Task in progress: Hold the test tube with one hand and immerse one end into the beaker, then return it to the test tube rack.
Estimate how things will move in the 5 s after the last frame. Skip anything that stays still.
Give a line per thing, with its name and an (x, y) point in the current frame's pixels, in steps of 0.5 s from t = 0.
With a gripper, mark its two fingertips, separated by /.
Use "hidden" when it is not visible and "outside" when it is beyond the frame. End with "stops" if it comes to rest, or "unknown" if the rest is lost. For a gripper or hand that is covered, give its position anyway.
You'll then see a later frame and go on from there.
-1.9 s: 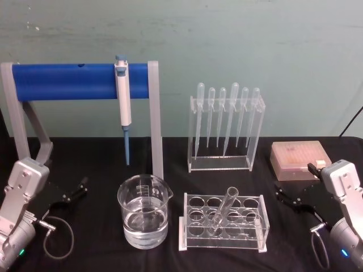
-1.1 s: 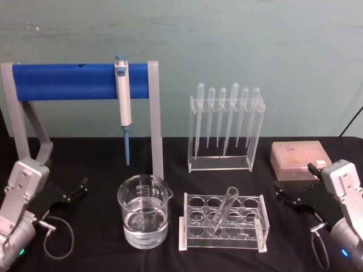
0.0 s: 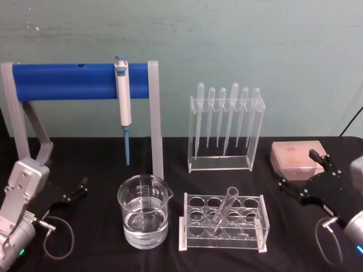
glass test tube: (223, 211) (223, 211) (223, 211) (223, 211) (223, 211) (223, 211) (223, 207) (224, 202) (225, 194) (222, 176) (199, 148)
robot's right gripper: (279, 174)/(311, 155) (266, 204)/(288, 174) (239, 222)/(252, 186) (222, 218)/(233, 182) (219, 217)/(229, 181) (220, 210)/(227, 186) (224, 203)/(226, 194) (223, 201)/(225, 192) (220, 189)/(222, 181) (220, 169)/(223, 161) (199, 140)/(201, 132)

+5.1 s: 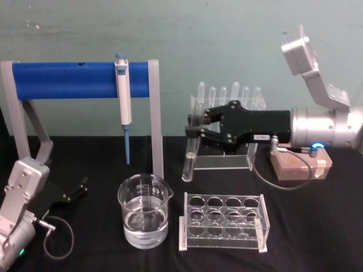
glass test tube: (193, 142) (158, 135) (146, 153) (143, 172) (144, 185) (146, 188) stops
robot's right gripper: (191, 134)/(193, 126) (153, 122)/(154, 114) (141, 138)/(142, 131) (136, 165)/(137, 157) (138, 178)/(139, 170) (140, 184)/(141, 175) stops

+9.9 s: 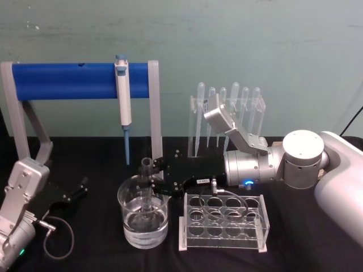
glass test tube: (147, 188) (147, 188) (147, 188) (147, 188) (147, 187) (147, 180) (151, 160) (169, 155) (196, 166) (214, 178) (220, 182)
robot's right gripper: (140, 182)/(141, 174) (140, 182)/(141, 174) (140, 182)/(141, 174) (140, 182)/(141, 174) (140, 182)/(141, 174) (140, 174)/(141, 166) (144, 152)/(146, 143) (157, 142)/(158, 133) (192, 158)/(194, 148) (211, 172)/(213, 162) (214, 176)/(217, 166)

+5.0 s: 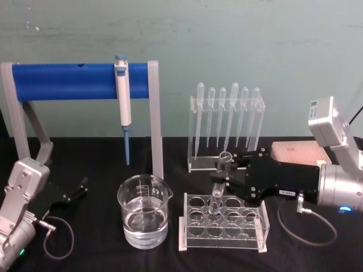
glass test tube: (220, 182) (220, 188) (221, 192) (221, 199) (222, 204) (223, 206) (221, 206) (221, 206) (221, 206) (221, 209) (220, 211)
robot's right gripper: (214, 176)/(217, 166) (214, 180)/(217, 171) (215, 186)/(218, 176) (216, 193)/(219, 184) (217, 198)/(220, 190) (219, 199)/(222, 190) (217, 199)/(220, 190) (217, 199)/(220, 190) (216, 199)/(220, 190) (216, 199)/(220, 189) (212, 207)/(222, 181)

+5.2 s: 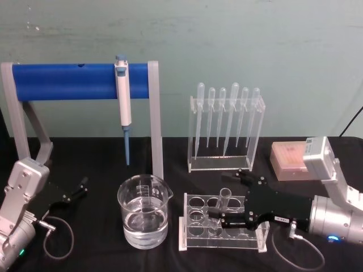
robot's right gripper: (211, 211)/(223, 179) (208, 206)/(222, 166) (226, 173)/(248, 136) (255, 161)/(286, 137) (263, 164)/(296, 144) stops

